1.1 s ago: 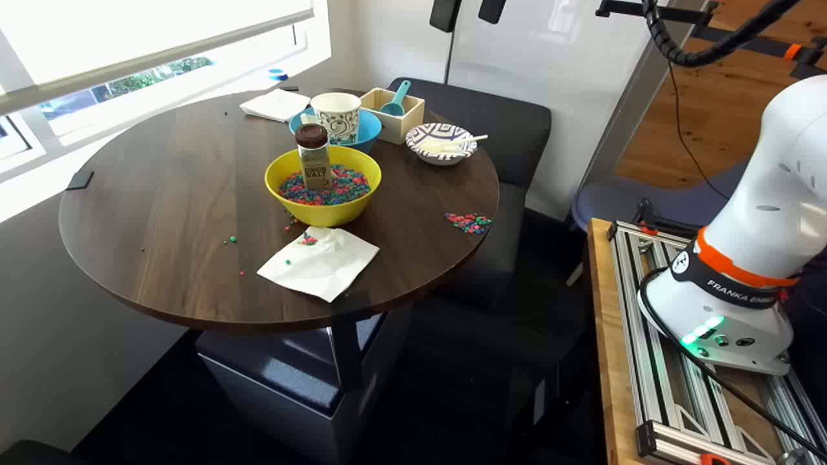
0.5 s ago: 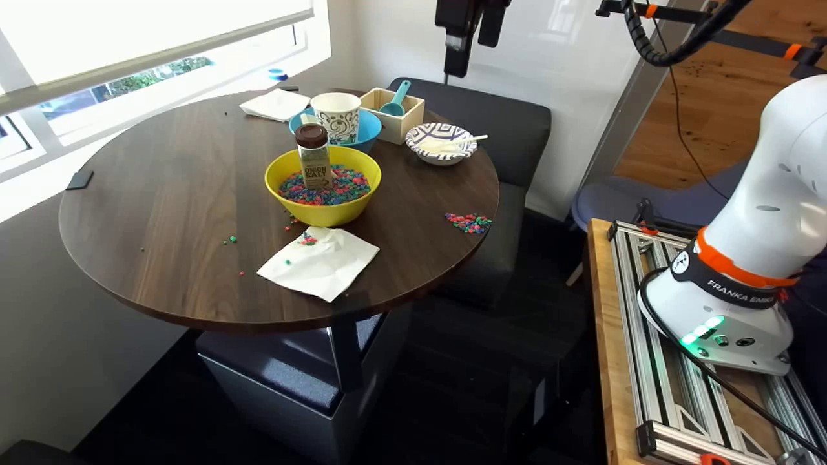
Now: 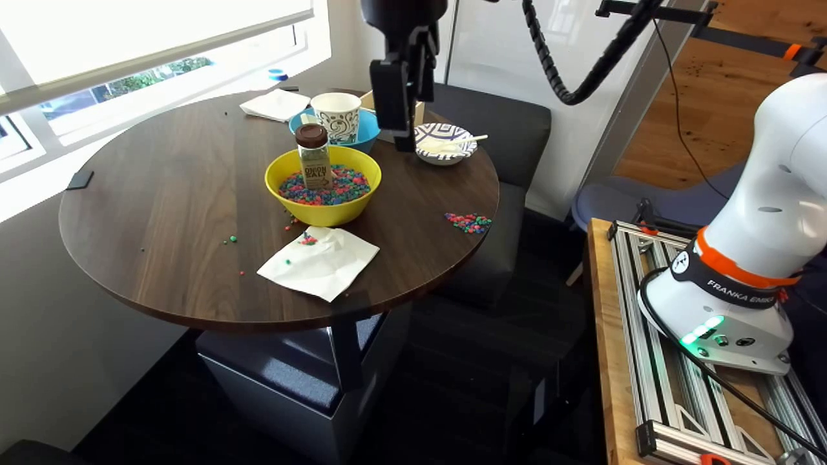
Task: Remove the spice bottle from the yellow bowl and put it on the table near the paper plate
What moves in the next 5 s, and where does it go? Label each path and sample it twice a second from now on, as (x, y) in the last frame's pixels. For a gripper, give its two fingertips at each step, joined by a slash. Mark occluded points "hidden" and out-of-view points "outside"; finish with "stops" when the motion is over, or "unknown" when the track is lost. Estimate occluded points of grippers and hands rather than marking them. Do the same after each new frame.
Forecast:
spice bottle with brown cap: (314, 158) (314, 158) (314, 158) (314, 158) (313, 158) (311, 158) (317, 127) (340, 79) (401, 77) (402, 115) (406, 130)
gripper: (427, 99)/(410, 145) (390, 109)/(370, 155) (350, 96)/(341, 138) (332, 116)/(328, 152) (328, 134)/(324, 169) (322, 149)/(319, 174) (306, 133)/(302, 153) (362, 56)/(351, 70) (422, 66)/(406, 71) (412, 118)/(394, 120) (418, 128)/(400, 133)

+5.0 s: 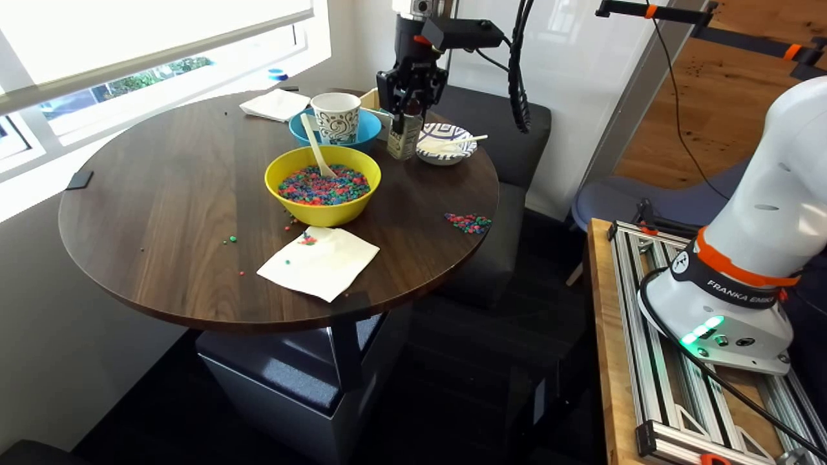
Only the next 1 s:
spice bottle with brown cap: (406, 130) (411, 139) (412, 150)

